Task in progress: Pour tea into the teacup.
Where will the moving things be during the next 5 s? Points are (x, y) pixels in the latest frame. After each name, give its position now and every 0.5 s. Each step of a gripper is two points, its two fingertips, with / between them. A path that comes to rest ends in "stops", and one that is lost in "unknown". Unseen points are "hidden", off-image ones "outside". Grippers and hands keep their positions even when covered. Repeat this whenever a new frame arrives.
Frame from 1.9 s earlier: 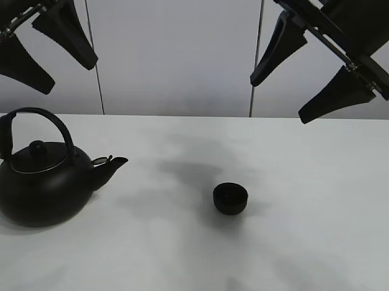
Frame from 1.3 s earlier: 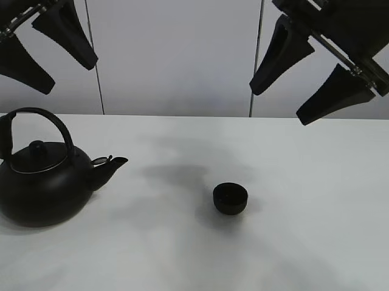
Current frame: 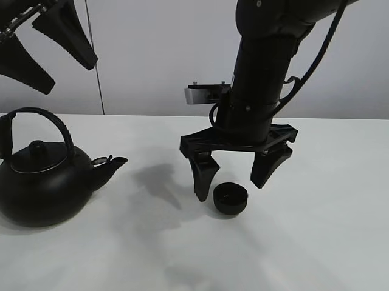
small black teacup: (230, 198) (230, 198) (228, 199) (228, 200) (224, 184) (208, 180) (188, 188) (167, 195) (161, 198) stops
right gripper: (202, 199)/(258, 186) (200, 202)/(253, 189) (207, 201)/(244, 193) (210, 202)/(242, 194) (207, 184)/(239, 178) (191, 181)/(225, 175) (171, 190)/(207, 185) (150, 198)/(189, 194) (145, 186)/(187, 184) (188, 142)/(228, 142) outside

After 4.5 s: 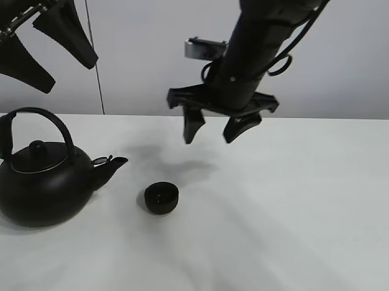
left gripper: (51, 88)/(94, 64) (51, 88)/(94, 64) (51, 88)/(94, 64) (51, 88)/(94, 64) (51, 88)/(94, 64) (51, 88)/(94, 64) (52, 83)/(95, 59) (53, 74)/(95, 52) (54, 66)/(96, 45) outside outside

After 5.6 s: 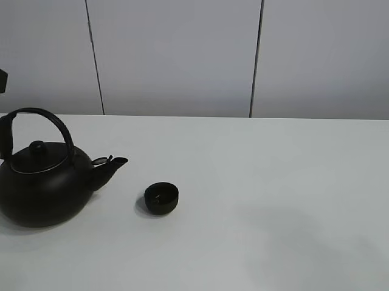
black teapot: (47, 178) (47, 178) (47, 178) (45, 178) (42, 179) (60, 175) (79, 160) (74, 158) (71, 161) (69, 164) (67, 165)
left gripper: (0, 103)/(5, 83) outside outside (8, 159)/(25, 134) (10, 154)/(21, 134) (33, 149)/(41, 129) (58, 135)/(63, 114) (56, 137)/(64, 112) (55, 142)/(64, 114) (53, 147)/(63, 116) (52, 150)/(63, 117)

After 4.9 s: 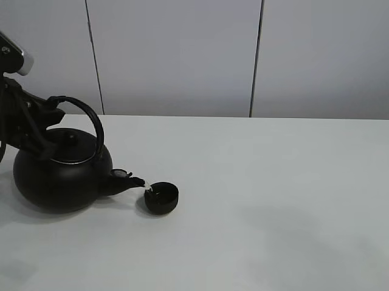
black teapot: (67, 165) (67, 165) (79, 157) (72, 162) (51, 176) (48, 180) (47, 182) (46, 184) stops
left gripper: (52, 150)/(63, 117) (53, 150)/(63, 117) (59, 130)/(63, 113) (47, 133)/(50, 119) (22, 150)/(29, 132) (21, 159)/(27, 135) (20, 161)/(27, 136) (12, 154)/(22, 131) (0, 175)/(8, 152) outside outside

